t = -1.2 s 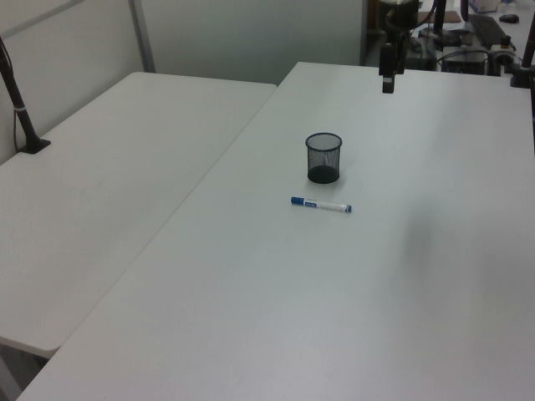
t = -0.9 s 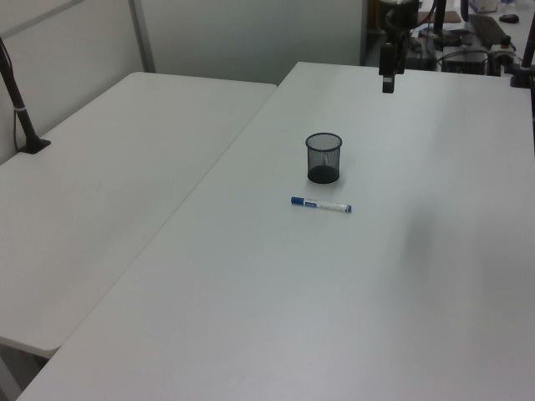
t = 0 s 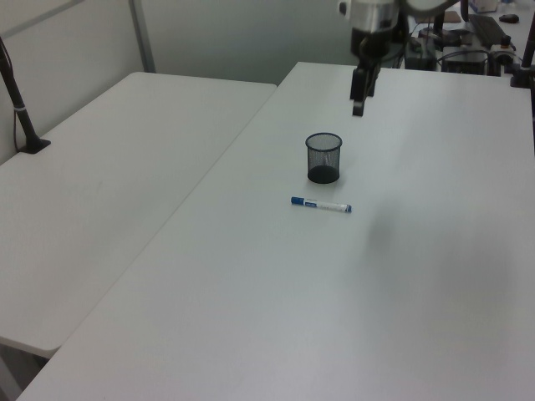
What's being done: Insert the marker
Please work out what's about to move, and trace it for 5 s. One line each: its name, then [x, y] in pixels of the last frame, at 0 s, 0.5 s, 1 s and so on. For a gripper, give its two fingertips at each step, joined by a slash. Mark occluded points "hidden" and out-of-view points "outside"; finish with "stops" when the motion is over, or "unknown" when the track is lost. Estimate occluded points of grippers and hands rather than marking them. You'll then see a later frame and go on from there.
blue and white marker: [321, 205] [321, 205] [321, 205] [321, 205] [321, 205] [321, 205] [316, 201] [310, 153] [311, 114] [317, 115] [318, 123]
gripper: [368, 97]/[358, 115] [334, 144]/[327, 167] [318, 171]/[308, 190] [305, 192]/[295, 207] [303, 196]/[296, 205] [303, 198]/[297, 208] [301, 201]/[298, 205] [287, 142]/[284, 145] [298, 98]/[294, 100] [303, 98]/[299, 100] [305, 111]/[302, 114]

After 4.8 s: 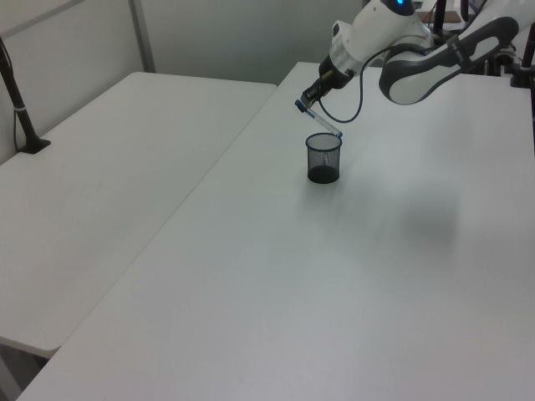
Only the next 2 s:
blue and white marker: [319, 119] [316, 127] [319, 142] [321, 150] [321, 150]
gripper: [305, 107]/[302, 109] [302, 115]/[299, 117] [305, 113]/[293, 120] [311, 106]/[290, 121] [340, 101]/[319, 121]

